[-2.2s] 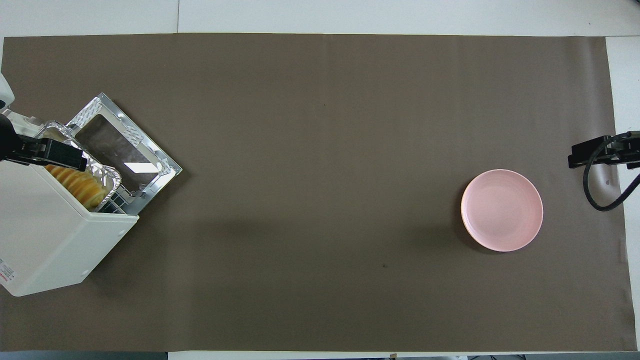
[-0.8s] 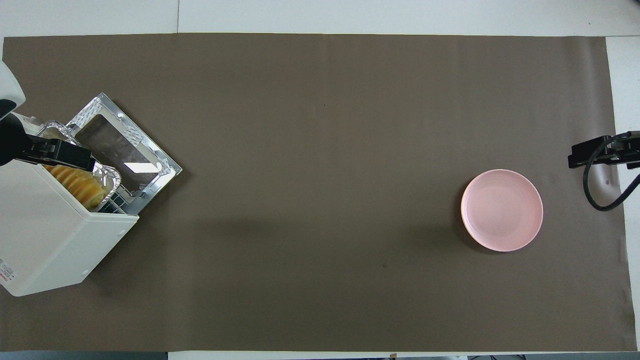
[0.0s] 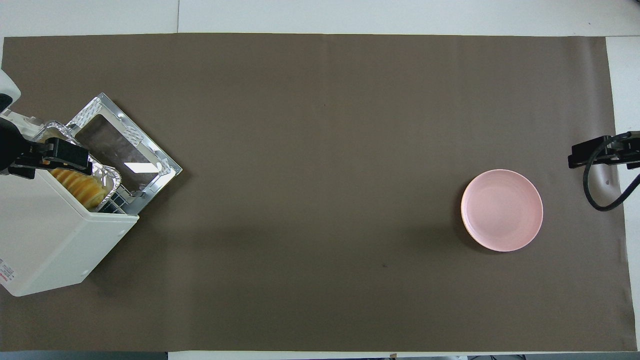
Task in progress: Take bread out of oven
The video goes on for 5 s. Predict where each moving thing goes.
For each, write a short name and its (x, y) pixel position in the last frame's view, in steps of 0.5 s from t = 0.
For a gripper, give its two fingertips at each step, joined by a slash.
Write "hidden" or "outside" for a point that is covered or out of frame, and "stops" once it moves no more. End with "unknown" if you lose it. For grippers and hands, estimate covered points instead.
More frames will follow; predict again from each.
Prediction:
aluminium foil tray: (75, 168) (75, 168) (75, 168) (75, 168) (75, 168) (75, 168) (77, 169) (82, 169) (94, 162) (134, 150) (192, 140)
golden ridged bread roll: (74, 180) (74, 180) (74, 180) (74, 180) (74, 180) (74, 180) (76, 180) (81, 178) (95, 167) (135, 152) (193, 141)
robot's left gripper: (85, 168)/(30, 171) (114, 131)/(63, 150) (122, 119)/(78, 138) (113, 127)/(78, 151) (114, 135)/(81, 160) (115, 136)/(85, 162) (109, 141)/(84, 164) (99, 151)/(97, 153) (105, 136)/(104, 137) (143, 122)/(142, 122) (217, 112)/(216, 112)

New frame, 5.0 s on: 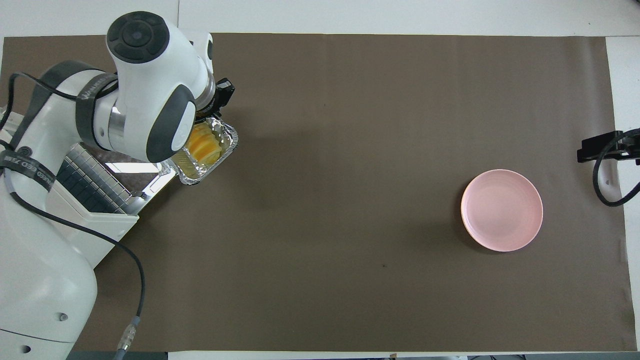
aluminium foil tray: (191, 140) (267, 148) (313, 155) (328, 163) (330, 169) stops
golden ridged bread roll: (192, 141) (265, 151) (310, 158) (325, 167) (327, 173) stops
robot's left gripper: (216, 111)/(215, 112) (293, 133)/(292, 133) (337, 154)/(336, 154) (357, 165)/(356, 165) (356, 170)/(356, 170) (365, 168)/(341, 169) (332, 125)/(291, 135) (213, 98)/(169, 118) (107, 115)/(57, 132) (89, 156)/(37, 169) (84, 178)/(30, 185)
robot's right gripper: (639, 157)/(583, 156) (639, 157)/(583, 156) (639, 158)/(583, 156) (639, 158)/(583, 156) (639, 158)/(583, 156) (636, 158)/(581, 156) (618, 162)/(563, 164) (583, 161)/(530, 163) (502, 144)/(456, 145) (416, 127)/(377, 125) (386, 149)/(348, 146)

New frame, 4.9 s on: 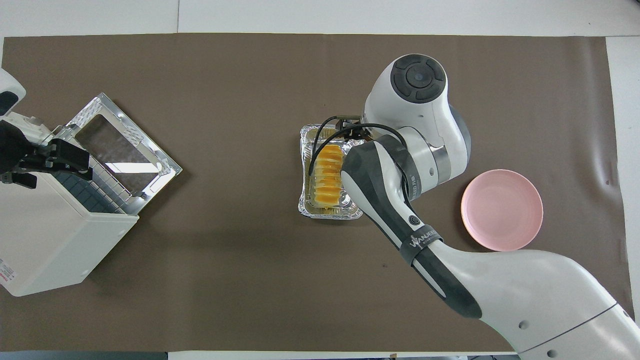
aluminium foil tray: (331, 172) (331, 172) (331, 172) (331, 172) (354, 155) (402, 126) (459, 107) (484, 104) (480, 115) (479, 122) (479, 122)
golden ridged bread roll: (328, 176) (328, 176) (328, 176) (328, 176) (351, 160) (398, 133) (453, 115) (478, 112) (475, 123) (474, 129) (474, 129)
robot's right gripper: (387, 142)/(350, 138) (383, 164)/(347, 161) (378, 182)/(344, 178) (366, 180)/(353, 178) (366, 170)/(365, 170) (456, 122)/(456, 122) (519, 106)/(519, 107) (507, 104)/(506, 104) (508, 117)/(507, 117) (513, 119)/(503, 122) (501, 102)/(466, 112)

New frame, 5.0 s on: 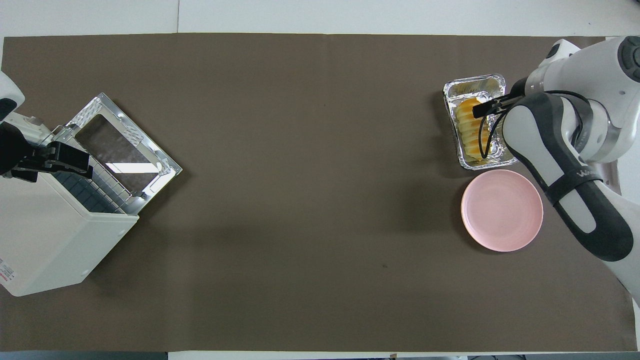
golden ridged bread roll: (474, 129) (474, 129) (474, 129) (474, 129) (477, 130) (491, 131) (512, 151) (521, 190) (512, 215) (509, 212) (504, 213)
robot's right gripper: (501, 102)/(467, 112) (496, 108)/(463, 116) (493, 114)/(460, 122) (480, 120)/(466, 123) (475, 123)/(472, 124) (490, 118)/(487, 119) (526, 153)/(523, 153) (516, 210)/(513, 210) (513, 206)/(511, 206) (516, 204)/(507, 206) (545, 181)/(508, 186)

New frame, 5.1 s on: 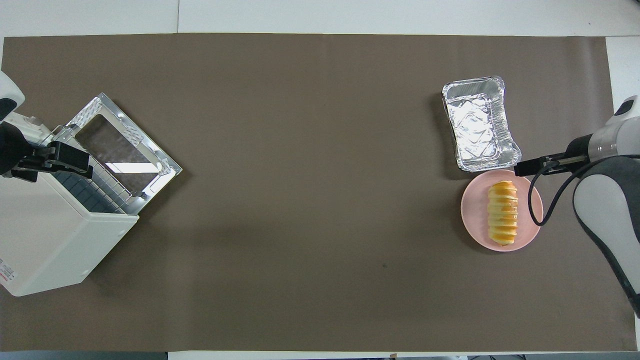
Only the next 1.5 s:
robot's right gripper: (556, 168)/(517, 173) (595, 163)/(549, 169) (638, 180)/(585, 186) (636, 176)/(583, 180)

